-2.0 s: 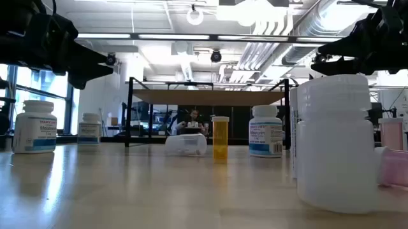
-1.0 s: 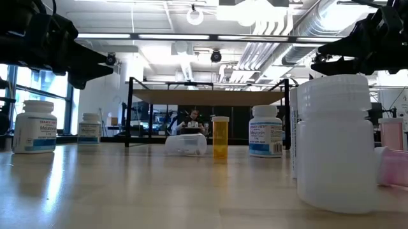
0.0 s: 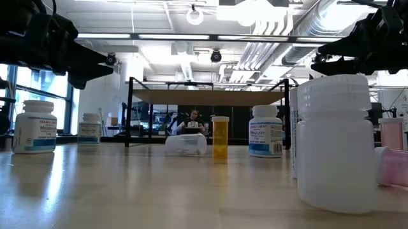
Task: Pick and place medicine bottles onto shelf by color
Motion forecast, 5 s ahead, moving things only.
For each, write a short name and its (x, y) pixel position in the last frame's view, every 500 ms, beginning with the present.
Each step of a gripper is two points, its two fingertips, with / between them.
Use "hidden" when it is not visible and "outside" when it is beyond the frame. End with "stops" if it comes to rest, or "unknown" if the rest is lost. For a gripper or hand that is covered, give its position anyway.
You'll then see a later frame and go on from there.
robot's right gripper: (317, 53)/(310, 69) (317, 53)/(310, 69) (317, 53)/(310, 69) (317, 53)/(310, 69) (317, 51)/(310, 68) (319, 47)/(311, 64) (323, 24)/(311, 48) (310, 46)/(306, 64) (292, 63)/(291, 77) (267, 84)/(272, 96) (255, 109)/(265, 116)

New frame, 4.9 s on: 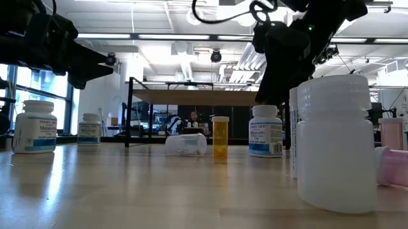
white melatonin bottle: (265, 131) (264, 131) (263, 127) (263, 111) (251, 81) (244, 64) (245, 63) (254, 76) (257, 83) stops
robot's left gripper: (113, 71)/(107, 61) (113, 71)/(107, 61) (113, 71)/(107, 61) (113, 72)/(109, 61) (115, 62)/(110, 50) (116, 56)/(113, 41) (116, 57)/(114, 42) (116, 59)/(114, 41) (115, 60)/(115, 43) (115, 61)/(115, 43) (115, 69)/(116, 48)
robot's right gripper: (256, 104)/(265, 113) (258, 117)/(266, 122) (258, 117)/(264, 121) (257, 98)/(264, 104) (243, 66)/(250, 72) (237, 46)/(244, 52) (242, 55)/(247, 58) (253, 66)/(256, 68) (253, 78)/(256, 81) (253, 79)/(257, 83) (254, 74)/(259, 77)

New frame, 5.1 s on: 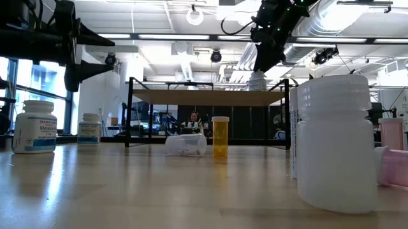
white melatonin bottle: (89, 129) (89, 129) (89, 129) (89, 129) (89, 129) (89, 129) (89, 129) (87, 124) (85, 119) (84, 114) (109, 85)
robot's left gripper: (114, 66)/(116, 45) (102, 48)/(108, 33) (104, 41)/(111, 35) (101, 60)/(105, 59) (91, 92)/(98, 89) (86, 107)/(95, 107) (87, 119)/(95, 119) (90, 120)/(95, 119) (86, 116)/(91, 116) (84, 104)/(89, 103) (105, 65)/(112, 64)
robot's right gripper: (254, 72)/(259, 75) (253, 62)/(259, 66) stops

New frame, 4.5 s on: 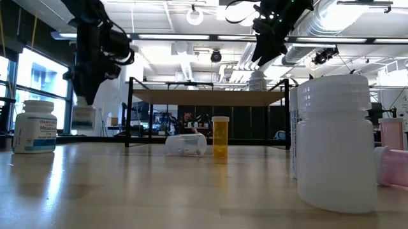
white melatonin bottle: (84, 114) (109, 85) (135, 56) (157, 58) (165, 77) (162, 78) (161, 80) (160, 80) stops
robot's left gripper: (84, 104)/(89, 103) (105, 65)/(112, 64) (128, 33)/(136, 30) (152, 53)/(160, 50) (161, 70)/(169, 67) (156, 71)/(164, 69) (157, 76)/(164, 74) (155, 77)/(166, 75) (158, 74)/(169, 70) (152, 53)/(161, 48) (153, 50)/(159, 39)
robot's right gripper: (252, 62)/(258, 67) (254, 64)/(260, 67) (248, 60)/(255, 63) (247, 59)/(254, 62) (247, 59)/(254, 62) (250, 61)/(256, 64) (250, 61)/(256, 64) (250, 61)/(256, 64) (250, 61)/(257, 65) (250, 53)/(256, 59) (244, 39)/(250, 51)

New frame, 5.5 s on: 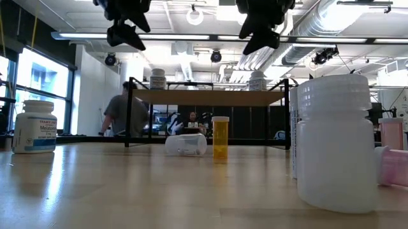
orange pill bottle: (220, 137) (220, 137) (220, 137) (220, 137) (220, 137) (220, 137) (221, 137) (211, 102) (207, 55) (222, 53) (228, 74)
robot's left gripper: (144, 49)/(148, 33) (128, 62)/(131, 47) (123, 60)/(124, 44) (121, 62)/(123, 47) (121, 62)/(122, 47) (121, 62)/(122, 47) (121, 62)/(122, 47) (121, 62)/(122, 47) (122, 63)/(125, 48) (123, 63)/(126, 49) (132, 64)/(139, 51)
robot's right gripper: (240, 39)/(244, 54) (222, 43)/(225, 59) (214, 72)/(218, 84) (209, 109)/(214, 116) (213, 121)/(219, 127) (216, 124)/(220, 128) (217, 125)/(220, 127) (208, 87)/(212, 93) (205, 46)/(209, 50) (221, 48)/(225, 51) (225, 69)/(229, 71)

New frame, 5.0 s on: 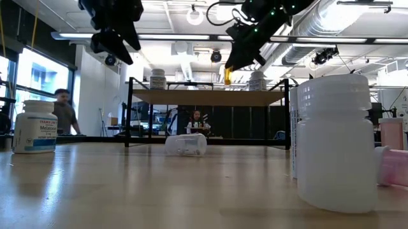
orange pill bottle: (228, 74) (230, 81) (233, 85) stops
robot's left gripper: (132, 64)/(139, 51) (132, 65)/(140, 53) (132, 65)/(140, 53) (132, 65)/(140, 53) (132, 65)/(140, 53) (132, 65)/(140, 53) (123, 62)/(129, 49) (72, 71)/(81, 60) (36, 93)/(50, 88) (35, 109)/(51, 105) (35, 112)/(45, 110)
robot's right gripper: (225, 69)/(229, 71) (226, 77)/(230, 79) (229, 80)/(233, 81) (232, 81)/(235, 83) (231, 81)/(236, 84) (229, 76)/(235, 80) (225, 60)/(231, 64) (221, 55)/(227, 60) (217, 51)/(223, 57) stops

